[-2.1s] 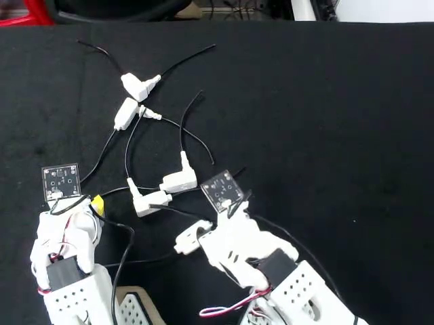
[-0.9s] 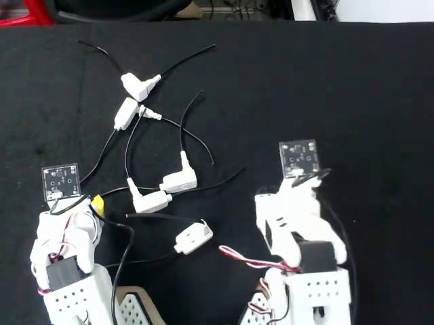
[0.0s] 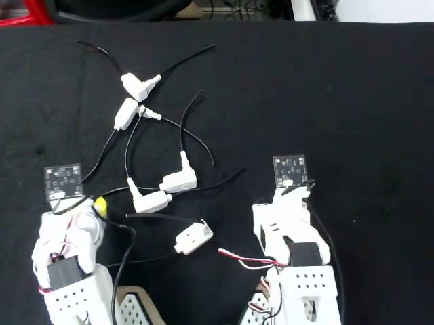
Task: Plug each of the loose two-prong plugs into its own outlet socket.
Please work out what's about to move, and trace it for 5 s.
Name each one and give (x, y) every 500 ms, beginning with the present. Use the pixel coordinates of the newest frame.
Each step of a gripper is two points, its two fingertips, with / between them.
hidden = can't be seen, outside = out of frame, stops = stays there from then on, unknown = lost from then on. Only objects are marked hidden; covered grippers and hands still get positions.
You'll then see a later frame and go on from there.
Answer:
left gripper: (102, 198)/(76, 204) (107, 226)/(93, 220) (103, 226)/(95, 223) (98, 220)/(92, 221) stops

